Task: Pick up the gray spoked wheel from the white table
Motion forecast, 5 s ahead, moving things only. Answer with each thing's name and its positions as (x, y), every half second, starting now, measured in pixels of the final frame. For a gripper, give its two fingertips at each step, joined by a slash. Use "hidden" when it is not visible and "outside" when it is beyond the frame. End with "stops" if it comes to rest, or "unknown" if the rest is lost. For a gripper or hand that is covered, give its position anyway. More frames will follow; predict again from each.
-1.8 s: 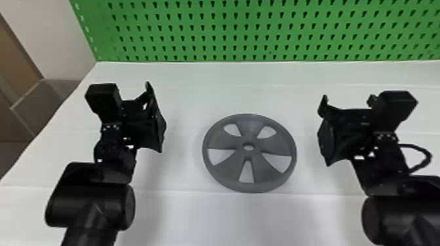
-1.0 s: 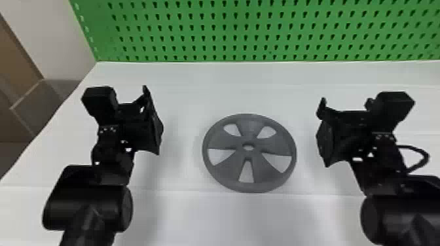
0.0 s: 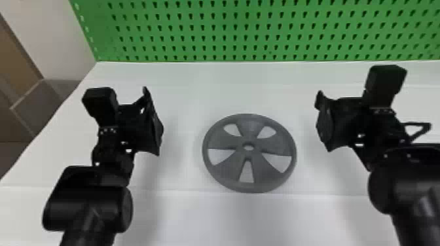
robot's left gripper: (119, 91)/(147, 89) (121, 91)/(150, 89) (124, 89)/(152, 88) (125, 86)/(154, 85) (130, 81)/(159, 83) (134, 79)/(163, 81) (137, 79)/(166, 82) (138, 78)/(167, 81) (139, 79)/(167, 82) stops
robot's right gripper: (322, 94)/(364, 94) (320, 91)/(361, 87) (324, 94)/(364, 91) (321, 98)/(360, 96) (326, 105)/(364, 103) (325, 130)/(361, 128) (326, 135)/(362, 131) (324, 138)/(359, 132) (308, 138)/(341, 131) (292, 132)/(325, 126) (278, 138)/(310, 132)

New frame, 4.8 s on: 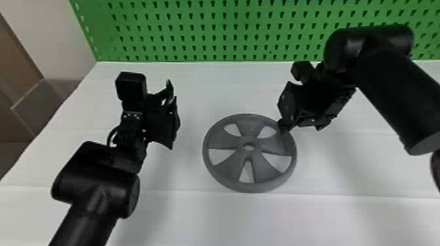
robot's right gripper: (283, 135)/(315, 130) (274, 141)/(305, 135) (274, 142)/(305, 135) (272, 145)/(302, 138) (274, 147)/(305, 141) (278, 147)/(311, 146) (275, 150)/(308, 153) (275, 154)/(308, 160) (279, 156)/(307, 162) (286, 158)/(307, 163) (290, 158)/(305, 161)

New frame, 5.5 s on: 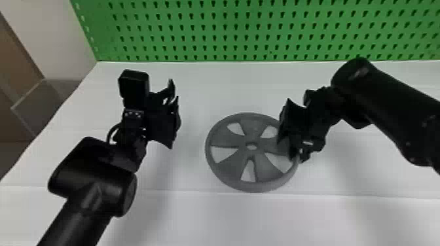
gray spoked wheel: (252, 152) (254, 152) (256, 148) (258, 133) (260, 104) (262, 74) (272, 56) (296, 50) (303, 50) (301, 59) (298, 66)
robot's left gripper: (144, 76)/(172, 82) (144, 77)/(172, 82) (143, 78)/(171, 83) (142, 78)/(170, 83) (136, 77)/(164, 81) (132, 77)/(161, 81) (130, 78)/(159, 81) (128, 80)/(157, 81) (125, 80)/(154, 80) stops
robot's right gripper: (295, 162)/(299, 163) (297, 161)/(301, 162) (299, 154)/(303, 155) (303, 138)/(307, 138) (302, 100)/(306, 100) (304, 79)/(308, 79) (317, 63)/(321, 63) (347, 53)/(351, 53) (357, 56)/(362, 56) (356, 68)/(361, 68) (351, 74)/(355, 75)

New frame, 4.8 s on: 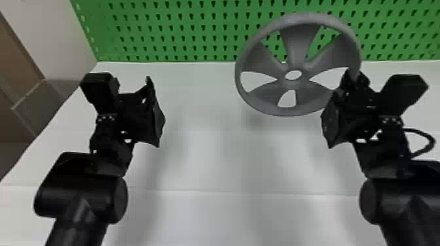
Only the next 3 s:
gray spoked wheel: (298, 65) (299, 68) (298, 69) (294, 73) stops
robot's left gripper: (122, 79)/(151, 79) (124, 82)/(152, 81) (125, 82)/(154, 81) (124, 81)/(153, 80) (124, 82)/(153, 81) (130, 85)/(158, 84) (132, 86)/(159, 85)
robot's right gripper: (351, 71)/(356, 71) (351, 76)/(356, 76) (350, 76)/(355, 77) (346, 79)/(351, 79) stops

